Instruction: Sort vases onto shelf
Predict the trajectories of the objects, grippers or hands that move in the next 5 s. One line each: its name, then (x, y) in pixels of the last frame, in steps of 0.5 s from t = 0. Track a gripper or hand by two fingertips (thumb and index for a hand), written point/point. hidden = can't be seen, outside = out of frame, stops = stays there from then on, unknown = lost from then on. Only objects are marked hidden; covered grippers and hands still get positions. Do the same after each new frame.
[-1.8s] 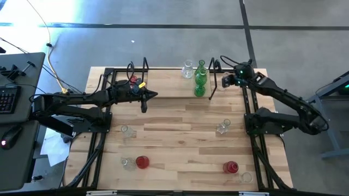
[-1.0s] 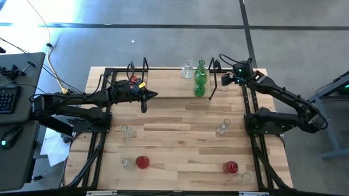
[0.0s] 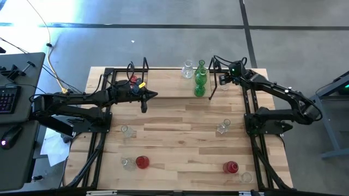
clear glass vase: (222, 85) (225, 84) (233, 78) (221, 72) (197, 74) (188, 80) (189, 83) stops
robot's right gripper: (226, 75)/(232, 74) (229, 77)/(234, 76) (235, 71)/(242, 69) (225, 64)/(231, 61) (191, 72)/(195, 67) (182, 75)/(186, 70) (184, 76)/(189, 72) (184, 74)/(189, 71) (184, 75)/(190, 71) (184, 73)/(190, 69) (184, 70)/(190, 65)

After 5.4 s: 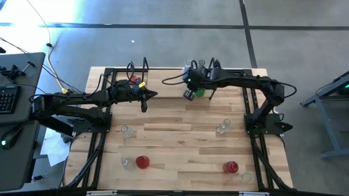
robot's left gripper: (158, 93)/(158, 93) (158, 94)/(158, 94) (158, 94)/(158, 94) (158, 94)/(158, 94) (158, 94)/(158, 94) (158, 95)/(158, 95) (158, 95)/(158, 95) (158, 98)/(158, 98) (155, 109)/(155, 109) (134, 120)/(134, 122) (125, 122)/(127, 131)
robot's right gripper: (189, 84)/(190, 83) (190, 84)/(190, 84) (190, 81)/(190, 81) (190, 80)/(190, 80) (190, 79)/(190, 79) (189, 81)/(189, 81) (183, 94)/(183, 94) (177, 114)/(177, 114) (172, 121)/(172, 121) stops

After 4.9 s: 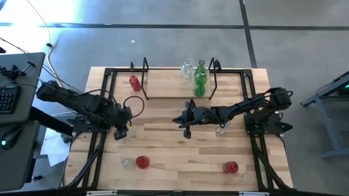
small clear glass vase: (128, 132) (128, 132) (128, 132) (128, 131) (135, 127) (152, 118) (167, 111) (171, 112) stops
robot's left gripper: (126, 123)/(128, 130) (124, 119)/(125, 128) (123, 122)/(124, 129) (125, 127)/(125, 128) (129, 122)/(129, 122) (150, 111)/(150, 111) (168, 108)/(168, 108) (171, 108)/(171, 108) (172, 108)/(172, 108) (173, 106)/(173, 110) (175, 105)/(175, 109)
robot's right gripper: (173, 121)/(173, 121) (173, 121)/(173, 121) (173, 121)/(173, 121) (173, 121)/(173, 121) (173, 121)/(173, 121) (180, 118)/(180, 118) (186, 123)/(186, 123) stops

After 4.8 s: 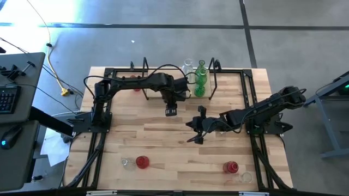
small clear glass vase: (173, 113) (173, 113) (173, 113) (173, 113) (173, 113) (173, 113) (173, 113) (174, 113) (178, 102) (183, 91) (186, 89)
robot's left gripper: (174, 105)/(174, 109) (176, 105)/(176, 109) (179, 100)/(179, 104) (179, 100)/(179, 103) (166, 104)/(166, 104) (154, 98)/(154, 98) stops
robot's right gripper: (186, 125)/(186, 125) (186, 125)/(186, 125) (186, 125)/(186, 125) (185, 122)/(185, 122) (178, 116)/(180, 111) (173, 113)/(179, 105) (169, 113)/(175, 105) (169, 111)/(173, 106) (170, 103)/(173, 99) (179, 86)/(183, 84) (182, 83)/(186, 82)

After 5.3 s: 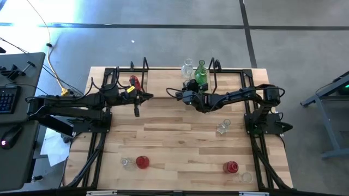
robot's left gripper: (154, 95)/(154, 95) (154, 95)/(154, 95) (154, 95)/(154, 95) (154, 95)/(154, 95) (154, 95)/(154, 95) (154, 95)/(154, 95) (153, 94)/(153, 95) (142, 87)/(142, 87) (129, 82)/(129, 83) (133, 79)/(134, 83) (132, 78)/(133, 81)
robot's right gripper: (184, 83)/(188, 81) (185, 82)/(189, 81) (184, 83)/(189, 81) (183, 83)/(191, 80) (183, 81)/(191, 79) (179, 79)/(186, 76) (170, 95)/(172, 91) (171, 107)/(171, 106) stops

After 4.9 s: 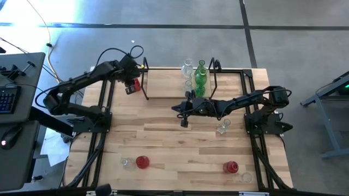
red glass vase: (135, 83) (134, 83) (131, 83) (126, 73) (131, 61) (150, 65) (170, 69) (172, 70) stops
human hand: outside outside outside outside outside outside (153, 195)/(149, 192) (157, 192)/(153, 187) (160, 189)/(156, 184) (161, 187)/(156, 181) (160, 186)/(155, 180)
robot's left gripper: (132, 77)/(133, 81) (132, 79)/(133, 81) (128, 81)/(128, 81) (121, 68)/(121, 69) (121, 49)/(121, 50) (152, 56)/(152, 56) (169, 64)/(169, 65) (174, 67)/(174, 67) stops
robot's right gripper: (172, 109)/(172, 109) (172, 109)/(172, 109) (172, 109)/(172, 109) (173, 110)/(173, 110) (179, 112)/(179, 112) (185, 111)/(185, 111) stops

